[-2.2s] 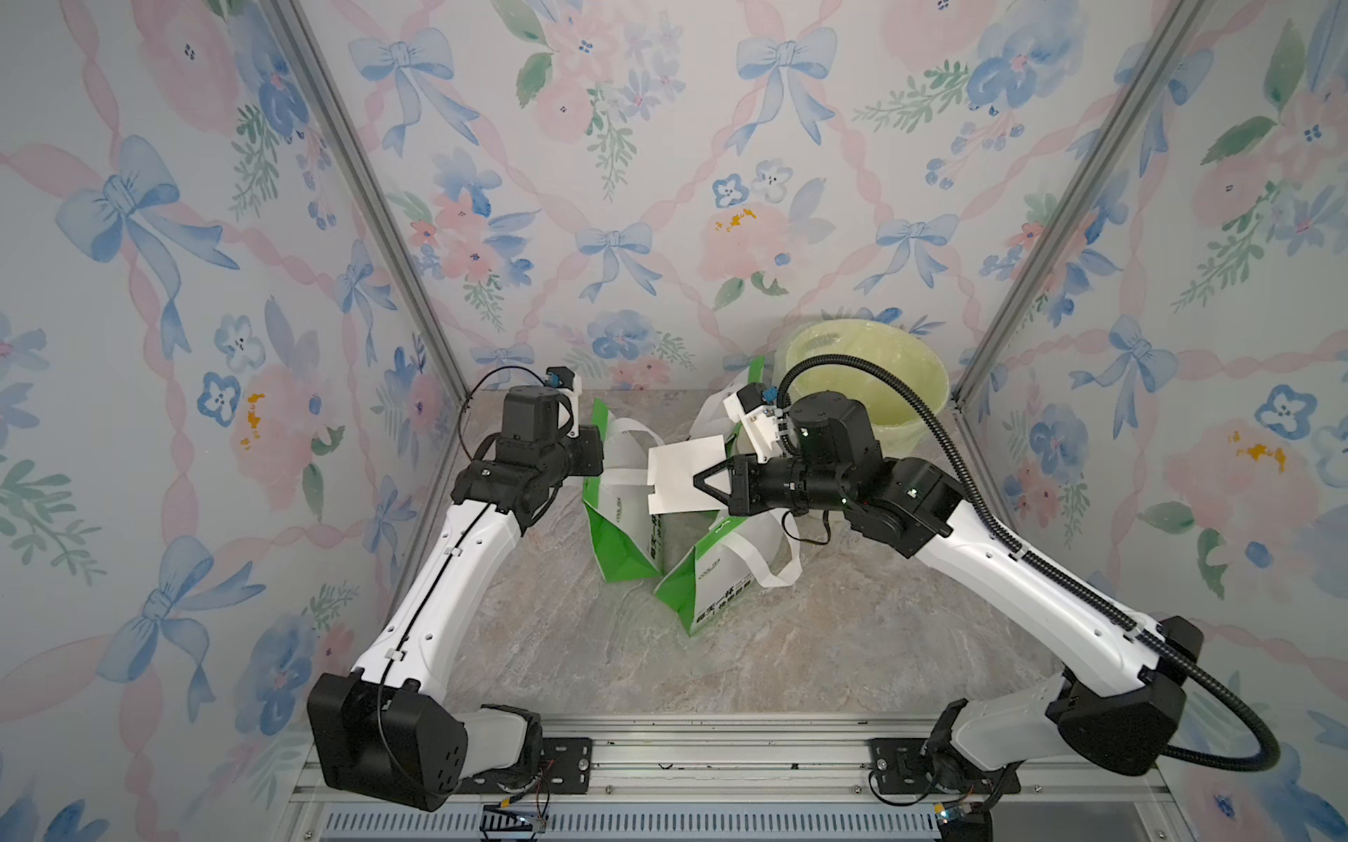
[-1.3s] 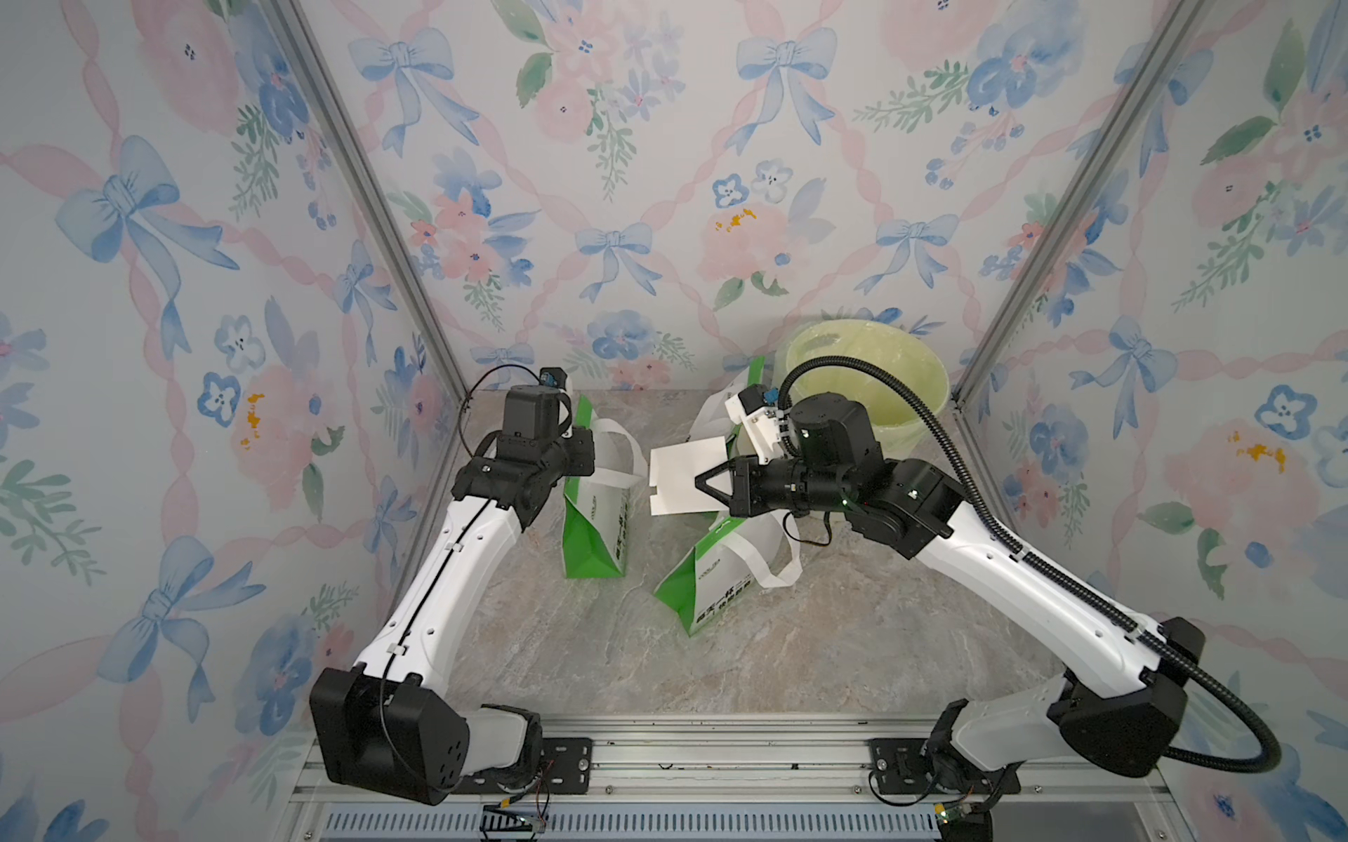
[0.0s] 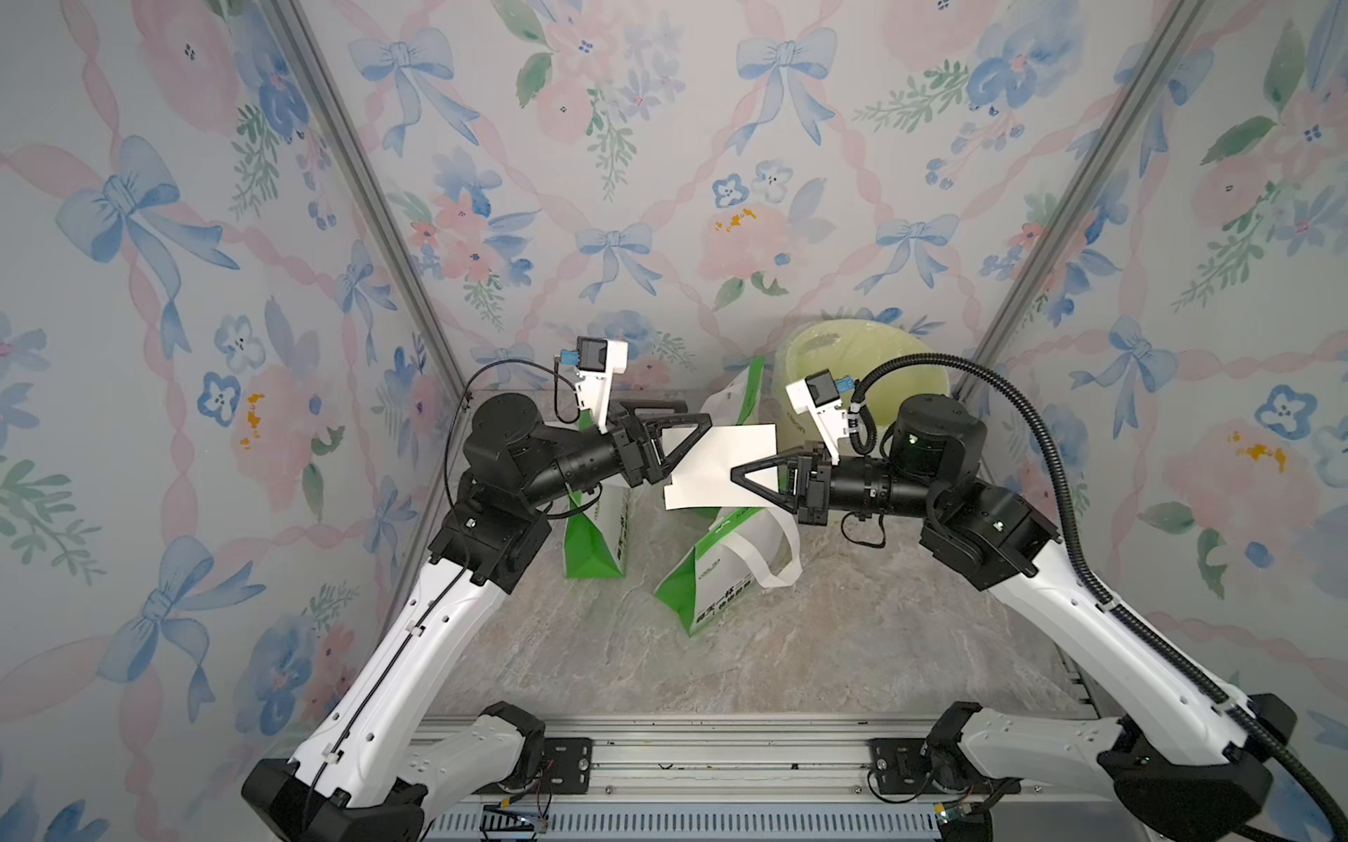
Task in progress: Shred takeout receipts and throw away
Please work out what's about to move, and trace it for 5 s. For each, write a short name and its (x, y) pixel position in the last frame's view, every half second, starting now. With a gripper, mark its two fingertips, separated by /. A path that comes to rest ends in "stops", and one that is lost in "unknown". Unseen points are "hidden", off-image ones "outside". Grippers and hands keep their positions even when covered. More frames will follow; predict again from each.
white paper receipt: (720, 467) (724, 473) (728, 478) (731, 482) (732, 484) (733, 484) (733, 482) (729, 482) (753, 468) (801, 437) (859, 417)
robot's left gripper: (686, 407)/(707, 420) (703, 423)/(706, 426) (711, 432)/(711, 432) (729, 454)/(729, 455) (728, 453)/(729, 454) (726, 444)/(727, 446) (728, 447)/(729, 449) (726, 437)/(726, 437) (725, 445)/(725, 444) (719, 419)/(719, 419) (809, 346)/(810, 346)
robot's right gripper: (732, 471)/(732, 471) (725, 458)/(725, 458) (732, 453)/(739, 441) (738, 445)/(743, 437) (735, 449)/(736, 448) (733, 455)/(733, 455) (730, 451)/(730, 451) (730, 441)/(730, 441) (735, 457)/(735, 457) (811, 382)/(811, 381) (872, 370)/(872, 370)

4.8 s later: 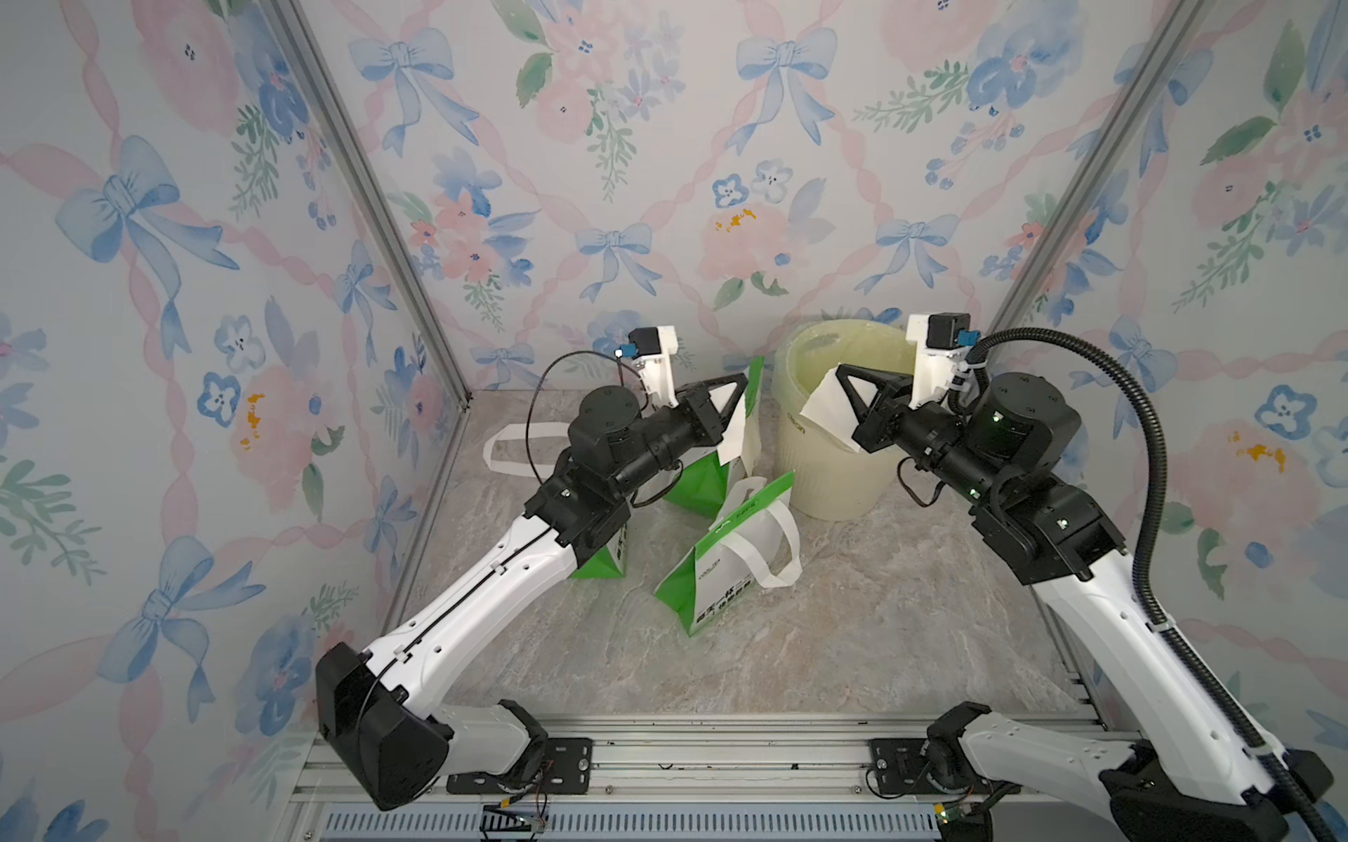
white paper receipt: (834, 410) (895, 427) (898, 445) (901, 462) (829, 470) (787, 451) (776, 446) (769, 446) (764, 447) (762, 456) (769, 491)
robot's left gripper: (744, 379)/(745, 379) (875, 338)/(875, 338) (866, 331)/(887, 336) (841, 323)/(870, 331) (754, 374)/(781, 390) (741, 439)/(759, 451) (724, 431)/(742, 437) (743, 440)/(751, 444) (746, 437)/(747, 437) (741, 444)/(741, 444) (757, 482)/(758, 483)
robot's right gripper: (842, 368)/(843, 368) (909, 387)/(909, 387) (928, 416)/(928, 416) (917, 423)/(917, 423) (817, 435)/(817, 435) (781, 410)/(781, 410) (782, 412)/(782, 412) (774, 402)/(774, 402) (766, 406)/(766, 406) (768, 428)/(783, 422) (788, 497)/(810, 466)

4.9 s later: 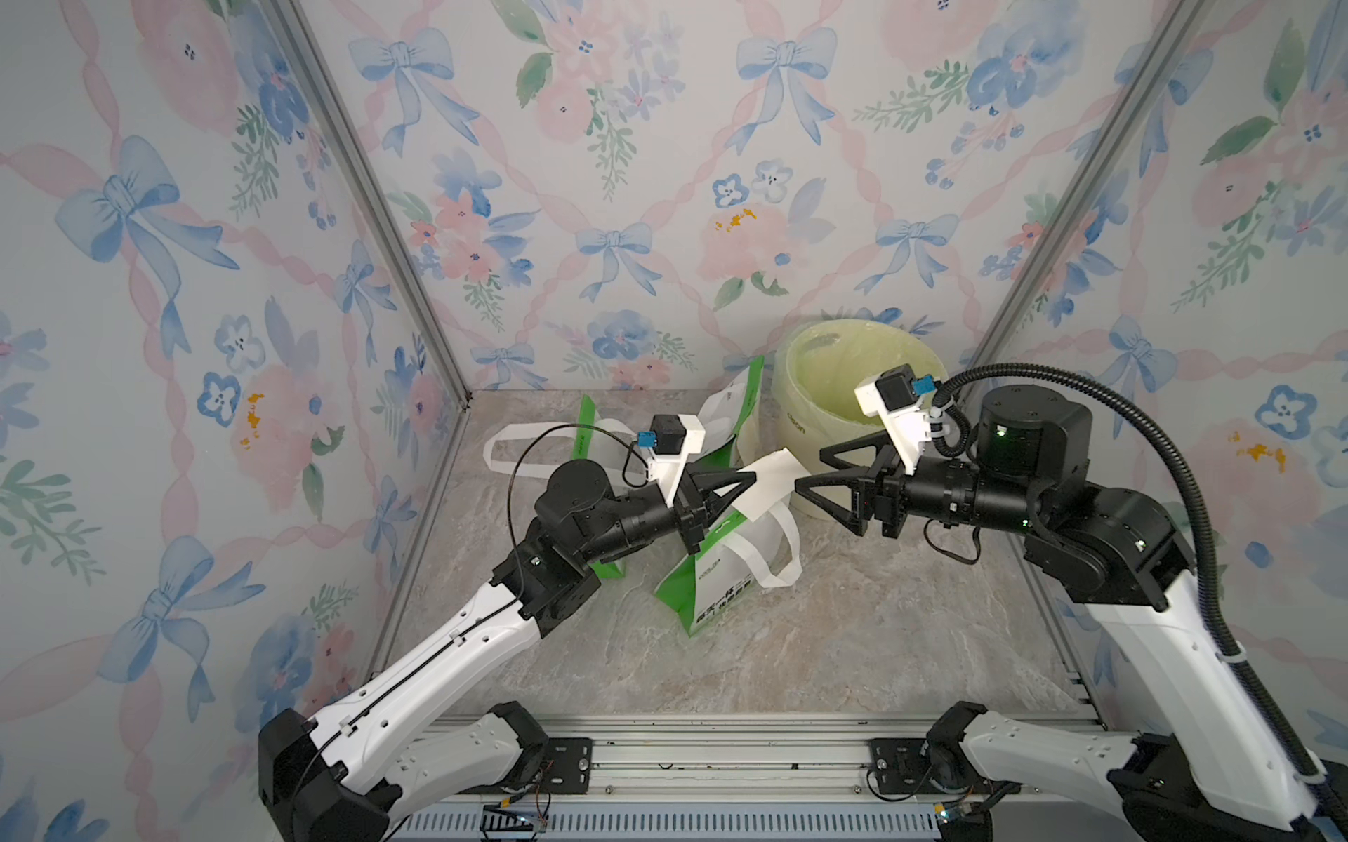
white paper receipt: (767, 484) (778, 514) (781, 524) (776, 521) (772, 514) (763, 485) (751, 440) (755, 440) (750, 441) (739, 446) (741, 453)
robot's left gripper: (753, 476)/(754, 476) (768, 504)/(768, 505) (767, 504)/(767, 505) (762, 493)/(765, 501) (765, 493)/(766, 494) (760, 476)/(760, 477) (735, 422)/(736, 422) (741, 422)/(742, 423) (720, 421)/(721, 421) (713, 425)/(713, 425) (714, 431)/(714, 432)
robot's right gripper: (794, 484)/(816, 455) (767, 507)/(781, 483) (773, 496)/(773, 496) (771, 497)/(771, 496) (772, 482)/(772, 482) (825, 462)/(825, 462) (867, 352)/(867, 352) (849, 361)/(878, 362) (831, 413)/(859, 401) (779, 469)/(802, 455) (751, 452)/(769, 441)

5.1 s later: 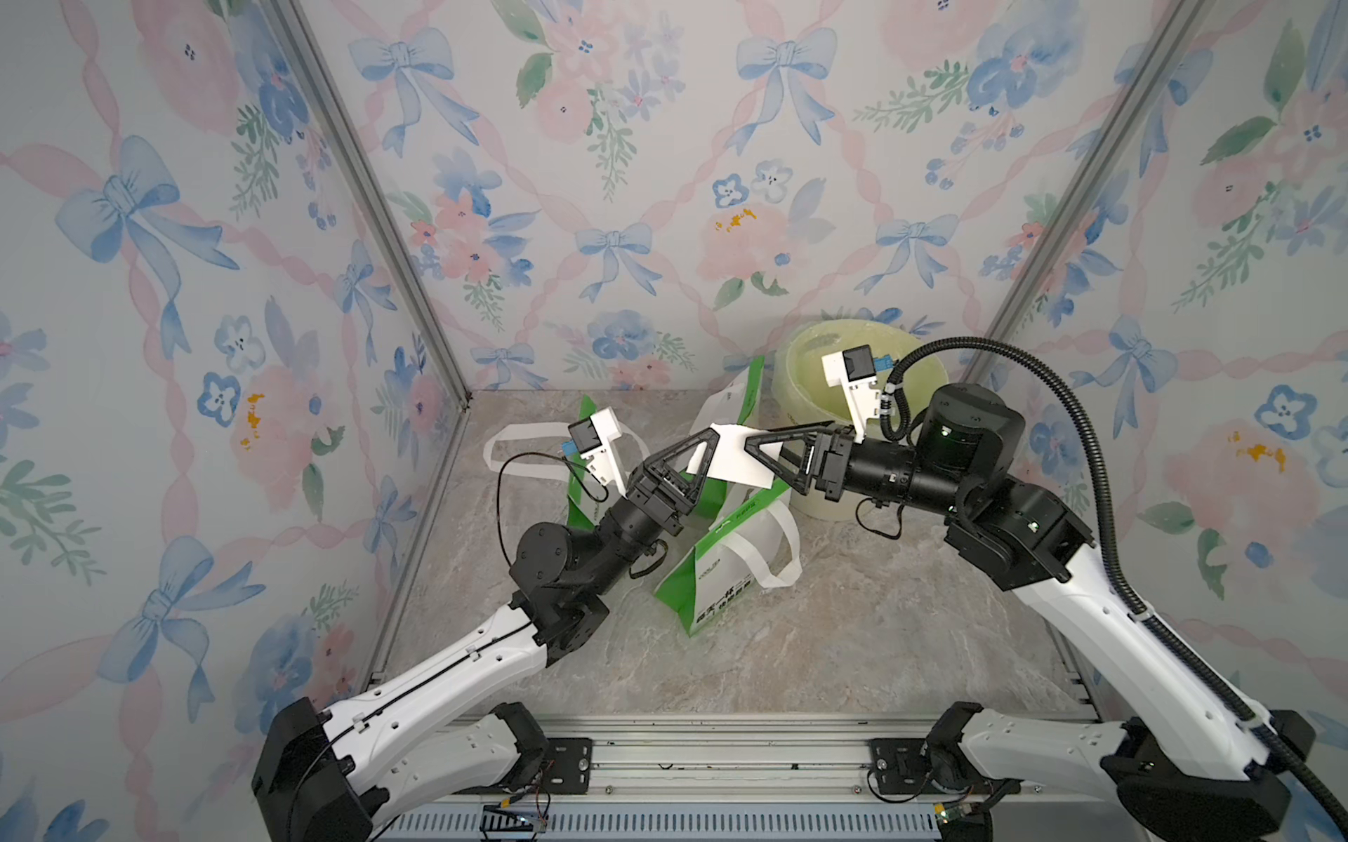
white paper receipt: (741, 455) (748, 461) (746, 469) (740, 472) (730, 474) (719, 459) (759, 427) (834, 383) hidden hidden hidden
robot's left gripper: (716, 434)/(716, 434) (720, 437)/(721, 439) (732, 442)/(733, 443) (734, 435)/(735, 435) (731, 440)/(732, 440) (732, 436)/(732, 436) (753, 433)/(753, 432) (855, 365)/(856, 366) (868, 371)/(870, 372) (856, 360)/(879, 372) (837, 363)/(861, 374)
robot's right gripper: (746, 443)/(760, 435) (742, 434)/(742, 433) (741, 444)/(741, 444) (733, 446)/(733, 446) (771, 433)/(771, 433) (860, 346)/(861, 346) (859, 355)/(896, 353) (920, 429)/(963, 427) (941, 459)/(985, 459) stops

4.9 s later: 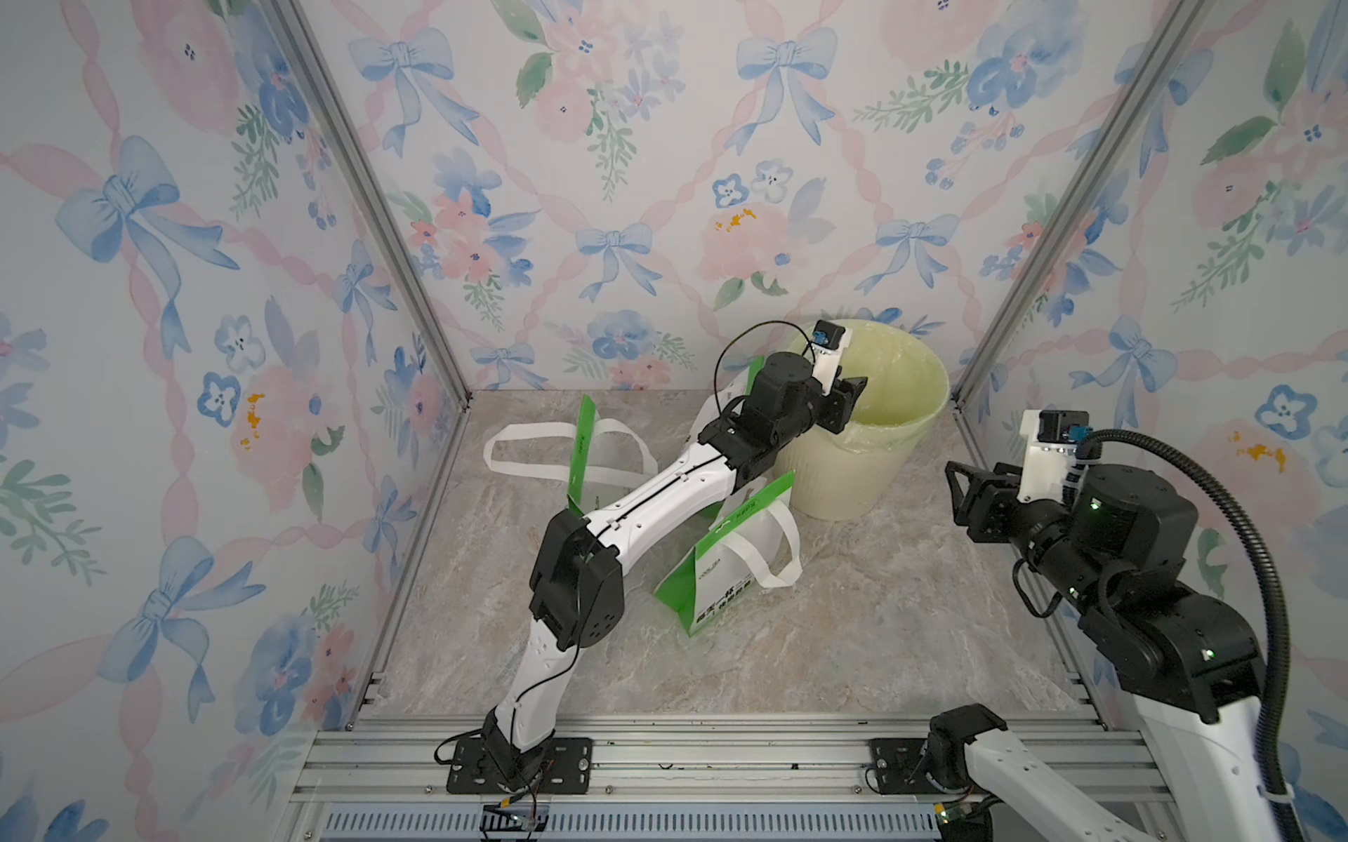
green and white takeout bag: (718, 442) (718, 442) (718, 442) (718, 442) (716, 439) (711, 432) (711, 420) (703, 410) (705, 402) (700, 405) (701, 414)
second white paper receipt: hidden hidden hidden hidden hidden hidden (731, 375) (724, 360) (721, 349) (720, 356) (720, 365)
robot's left gripper: (843, 369)/(866, 380) (756, 341)/(787, 351) (715, 401)/(746, 413) (735, 420)/(750, 426) (729, 412)/(730, 413) (718, 404)/(718, 404) (696, 379)/(697, 379) stops
robot's right gripper: (947, 466)/(991, 467) (894, 475)/(931, 473) (871, 482)/(907, 478) (861, 481)/(897, 477) (821, 461)/(855, 455) (786, 442)/(818, 436) (741, 426)/(770, 420) (716, 437)/(744, 406) (705, 426)/(732, 397) (708, 449)/(738, 413) (710, 435)/(742, 401)

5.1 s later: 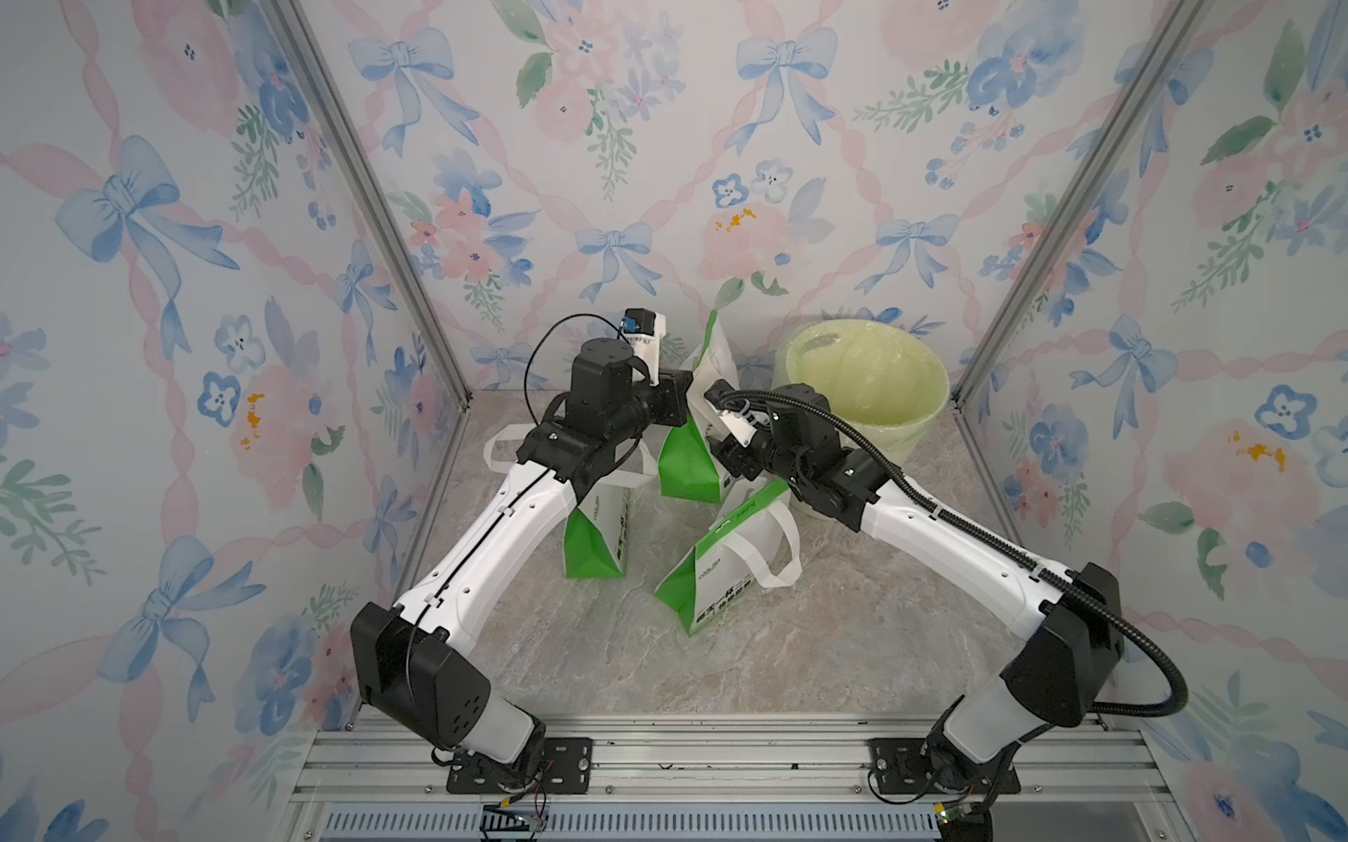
green and white takeout bag: (701, 415) (697, 419) (696, 429) (691, 452) (689, 459) (687, 464) (684, 459) (670, 435) (671, 423) (678, 420) (687, 427)
second white paper receipt: (720, 366) (716, 373) (715, 382) (704, 403) (693, 409) (695, 412) (697, 409) (699, 402) (700, 400) (706, 390) (725, 345)
robot's left gripper: (690, 376)/(690, 376) (688, 381)/(688, 381) (689, 389)/(690, 389) (675, 386)/(697, 388) (651, 411)/(683, 423) (678, 439)/(715, 457) (682, 439)/(722, 456) (689, 436)/(707, 442) (696, 437)/(697, 437) (692, 441)/(692, 442) (685, 447)/(686, 447)
robot's right gripper: (710, 433)/(741, 400) (710, 412)/(735, 385) (714, 403)/(720, 396) (713, 406)/(713, 406) (708, 397)/(708, 397) (707, 398)/(707, 397) (707, 397)/(707, 397) (704, 394)/(704, 394) (707, 390)/(707, 390) (715, 393)/(715, 393) (743, 362)/(743, 362)

